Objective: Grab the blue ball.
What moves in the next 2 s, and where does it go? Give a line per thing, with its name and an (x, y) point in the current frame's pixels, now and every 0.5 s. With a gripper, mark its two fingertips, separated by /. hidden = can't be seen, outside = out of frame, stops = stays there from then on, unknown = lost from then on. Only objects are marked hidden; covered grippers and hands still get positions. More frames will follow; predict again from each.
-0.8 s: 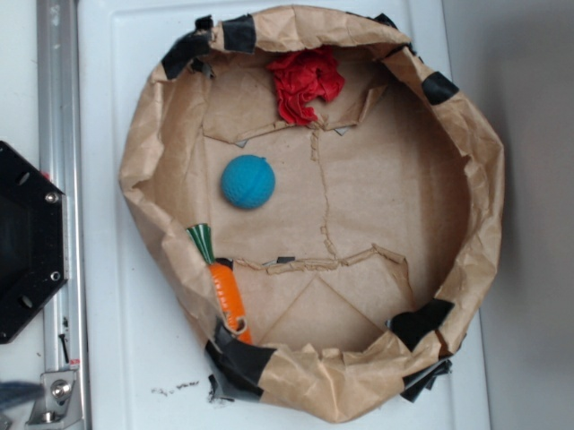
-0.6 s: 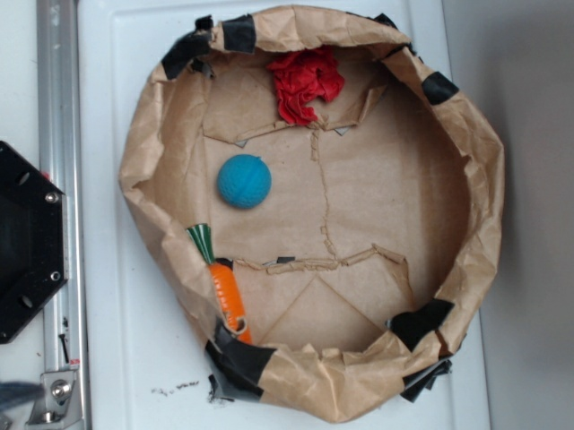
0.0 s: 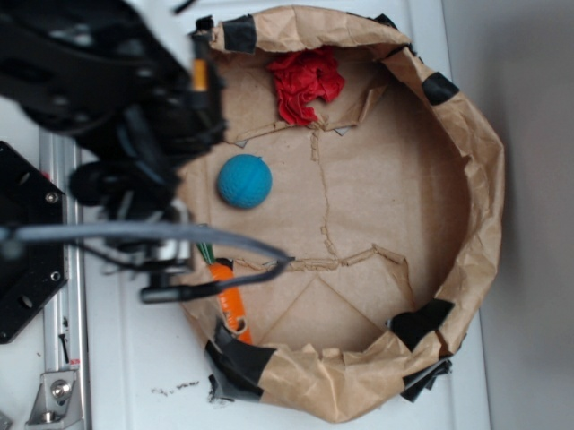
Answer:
black robot gripper: (184, 94)/(161, 170) (226, 108)/(209, 183) (251, 130)/(241, 203) (250, 150)/(244, 211) (249, 156)/(244, 206)

